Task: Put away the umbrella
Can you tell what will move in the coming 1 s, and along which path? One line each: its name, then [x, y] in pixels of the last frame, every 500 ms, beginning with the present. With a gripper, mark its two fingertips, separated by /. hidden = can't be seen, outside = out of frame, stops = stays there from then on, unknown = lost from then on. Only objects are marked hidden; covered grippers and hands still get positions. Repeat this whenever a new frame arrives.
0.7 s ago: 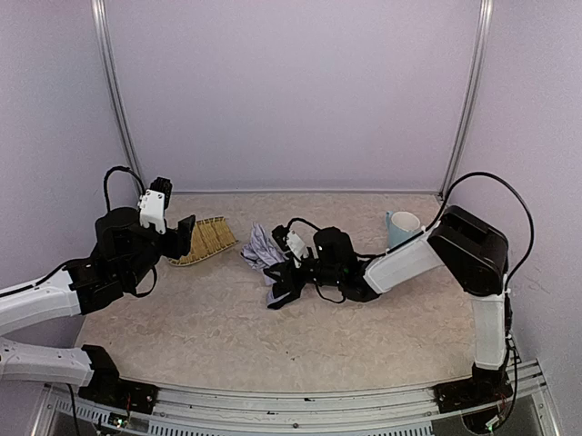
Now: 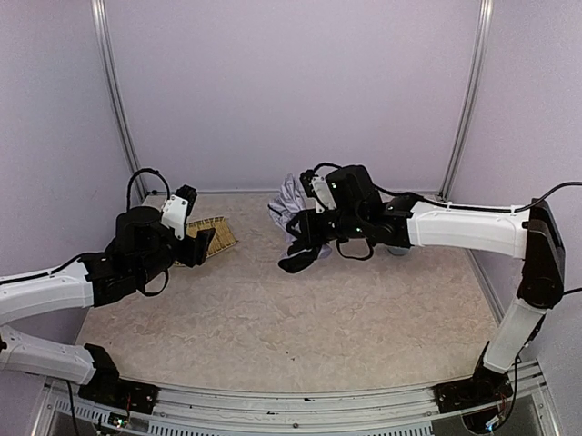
folded lavender and black umbrella: [296, 223] [319, 286] [319, 287]
robot's right gripper: [290, 226]/[300, 225] [301, 271]/[333, 272] [335, 180]/[370, 182]

